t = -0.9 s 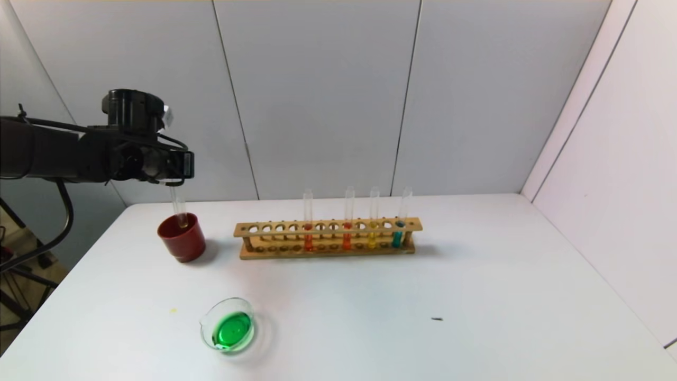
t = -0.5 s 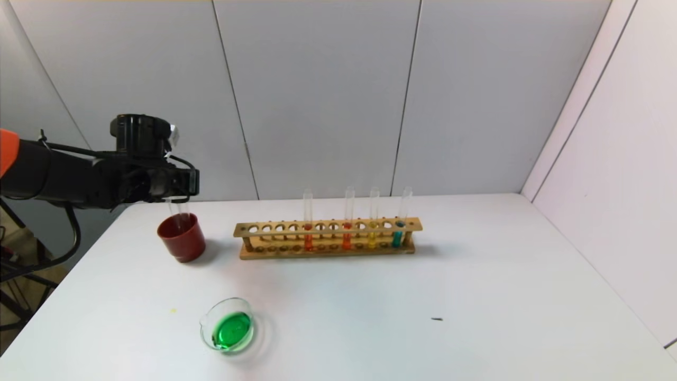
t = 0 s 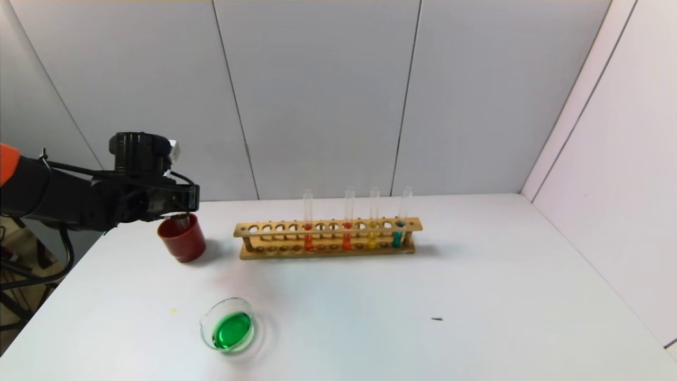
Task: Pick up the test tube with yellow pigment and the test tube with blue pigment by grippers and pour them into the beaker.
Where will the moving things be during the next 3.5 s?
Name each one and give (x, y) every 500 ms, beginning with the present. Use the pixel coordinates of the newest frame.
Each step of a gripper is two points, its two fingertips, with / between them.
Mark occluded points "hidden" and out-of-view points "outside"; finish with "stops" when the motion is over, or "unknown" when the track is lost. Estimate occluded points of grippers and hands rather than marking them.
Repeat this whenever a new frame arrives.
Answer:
robot's left gripper: (182, 196)/(190, 196) (166, 194)/(202, 194) (134, 187)/(187, 188) (19, 197)/(101, 198) outside outside outside outside

